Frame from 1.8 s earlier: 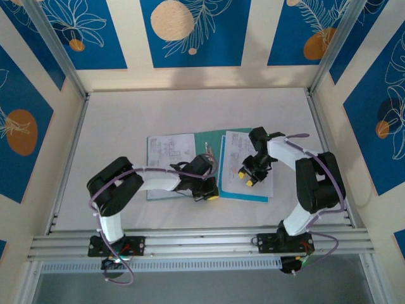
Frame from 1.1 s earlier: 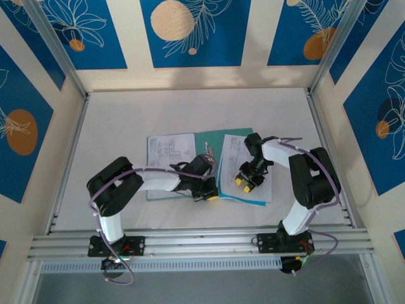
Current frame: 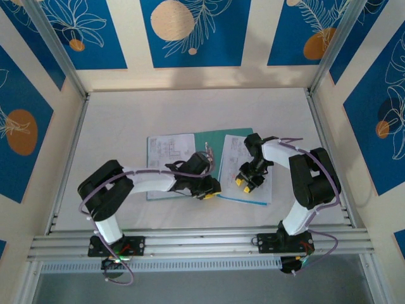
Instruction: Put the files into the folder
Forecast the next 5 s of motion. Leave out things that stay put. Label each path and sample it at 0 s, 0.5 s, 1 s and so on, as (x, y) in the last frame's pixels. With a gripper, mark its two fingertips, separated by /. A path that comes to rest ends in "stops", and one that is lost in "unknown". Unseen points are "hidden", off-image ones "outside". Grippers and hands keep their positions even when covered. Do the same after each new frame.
white printed sheet with red mark: (246, 168) (245, 170) (244, 170) (245, 169) (242, 166) (238, 165) (235, 162) (233, 159) stops
robot's left gripper: (214, 195)/(220, 193) (217, 193)/(224, 191) (220, 193)/(220, 192) (222, 192)/(222, 192) (219, 191)/(219, 191) (218, 188)/(218, 188) (215, 188)/(215, 188) (218, 182)/(218, 182) (217, 185)/(217, 184) stops
robot's right gripper: (240, 185)/(245, 190) (239, 186)/(244, 191) (238, 187)/(243, 192) (237, 163)/(248, 172) (239, 165)/(251, 174) (240, 168)/(252, 177) (241, 168)/(252, 177) (246, 167)/(257, 176) stops

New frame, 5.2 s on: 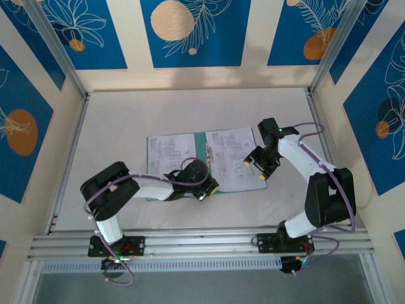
robot's left gripper: (218, 187)/(218, 187) (216, 189)/(219, 185) (210, 191)/(218, 182) (187, 181)/(189, 180) (177, 190)/(177, 190) (177, 191)/(177, 191) (177, 191)/(177, 191) (177, 191)/(177, 191) stops
robot's right gripper: (249, 166)/(260, 175) (249, 167)/(260, 177) (248, 166)/(260, 176) (225, 150)/(228, 152) (210, 139)/(210, 140) (208, 140)/(208, 140) (207, 142)/(208, 142) (206, 141)/(207, 141) (208, 150)/(209, 150) (215, 148)/(222, 155) (207, 150)/(211, 159)

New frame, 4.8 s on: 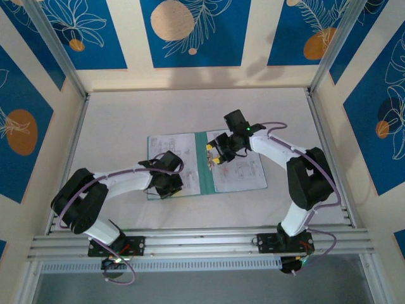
green folder with metal clip: (204, 163) (211, 159) (217, 155) stops
white printed sheet with red mark: (234, 160) (240, 152) (242, 140) stops
blue paper sheet: (234, 160) (239, 153) (242, 141) stops
white printed diagram sheet: (173, 165) (180, 167) (192, 170) stops
robot's left gripper: (178, 190)/(178, 190) (190, 191)/(190, 191) (212, 192)/(212, 192) stops
robot's right gripper: (208, 150)/(213, 159) (216, 149)/(220, 158) (226, 146)/(230, 156) (223, 146)/(228, 154) (222, 146)/(226, 152) (223, 148)/(225, 152) (223, 149)/(224, 152) (223, 150)/(224, 152) (224, 152)/(225, 152) (226, 156)/(226, 156) (227, 156)/(227, 157)

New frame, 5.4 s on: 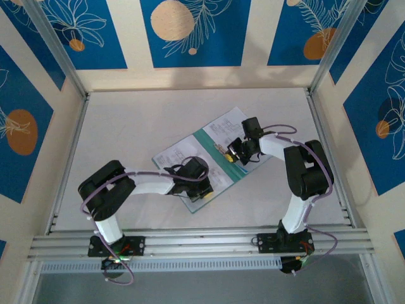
green folder with metal clip: (217, 155) (217, 155) (217, 155) (217, 155) (217, 155) (217, 155) (217, 155) (217, 155) (215, 157) (209, 162) (208, 162)
white printed sheet with red mark: (242, 139) (242, 139) (242, 139) (242, 139) (242, 139) (242, 139) (242, 139) (242, 139) (241, 143) (238, 153) (237, 156)
blue paper sheet: (241, 140) (241, 140) (241, 140) (241, 140) (241, 140) (241, 140) (241, 140) (241, 140) (241, 144) (238, 154) (237, 157)
white printed diagram sheet: (192, 170) (192, 170) (192, 170) (192, 170) (192, 170) (192, 170) (192, 170) (192, 170) (189, 171) (179, 172) (178, 171)
robot's left gripper: (211, 193)/(211, 193) (210, 193)/(210, 193) (210, 193)/(210, 193) (209, 193)/(209, 193) (209, 193)/(209, 193) (209, 193)/(209, 193) (209, 193)/(209, 193) (209, 193)/(209, 193) (206, 194)/(206, 194) (186, 197)/(186, 197) (165, 193)/(165, 193)
robot's right gripper: (228, 157)/(228, 157) (228, 157)/(229, 158) (229, 158)/(229, 158) (229, 159)/(229, 159) (228, 160)/(229, 160) (228, 161)/(229, 161) (228, 160)/(228, 160) (228, 160)/(228, 160) (228, 149)/(232, 152) (242, 153)/(246, 157) (245, 165)/(249, 168)

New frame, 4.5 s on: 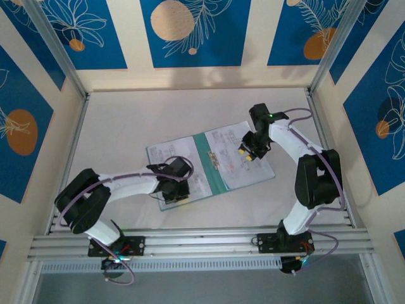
white printed sheet with red mark: (238, 155) (237, 156) (239, 156) (243, 158) (247, 161) stops
blue paper sheet: (237, 155) (237, 157) (238, 157) (242, 158) (246, 161) stops
white printed diagram sheet: (178, 172) (178, 171) (178, 169) (182, 164) (185, 160) stops
robot's left gripper: (184, 197)/(184, 197) (165, 193)/(165, 193) (170, 192)/(174, 191) (173, 190)/(175, 189) (172, 184)/(174, 183) (169, 180)/(176, 174) (158, 181)/(166, 175) (156, 184)/(164, 178) (154, 185)/(162, 180) (157, 193)/(166, 188) (158, 192)/(165, 188)
robot's right gripper: (242, 153)/(247, 157) (245, 166)/(249, 169) (224, 174)/(229, 176) (213, 182)/(217, 183) (213, 182)/(217, 183) (216, 177)/(217, 177) (219, 184)/(220, 184) stops

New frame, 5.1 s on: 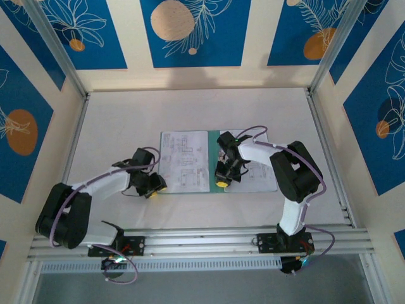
green folder with metal clip: (216, 161) (216, 161) (212, 161) (208, 161) (198, 158) (210, 159) (216, 163) (218, 166) stops
white printed sheet with red mark: (246, 160) (247, 161) (243, 163) (239, 165) (225, 165) (223, 165) stops
blue paper sheet: (246, 161) (247, 161) (243, 164) (238, 165) (224, 165) hidden hidden hidden hidden hidden hidden
white printed diagram sheet: (184, 161) (185, 158) (182, 157) (178, 155) (169, 151) (192, 151) hidden hidden hidden hidden hidden
robot's left gripper: (158, 192)/(165, 188) (161, 185)/(165, 182) (165, 180)/(165, 180) (156, 176)/(156, 176) (154, 170)/(154, 170) (185, 171)/(185, 171) (225, 185)/(229, 186) (236, 186)/(245, 187) (225, 167)/(242, 167) (152, 141)/(174, 135) (112, 159)/(138, 155)
robot's right gripper: (220, 185)/(220, 186) (220, 185)/(220, 186) (219, 185)/(220, 185) (239, 163)/(244, 167) (246, 176)/(250, 179) (246, 177)/(249, 179) (245, 177)/(249, 179) (253, 171)/(258, 175) (257, 143)/(278, 155) (269, 141)/(292, 147) (262, 151)/(284, 154)

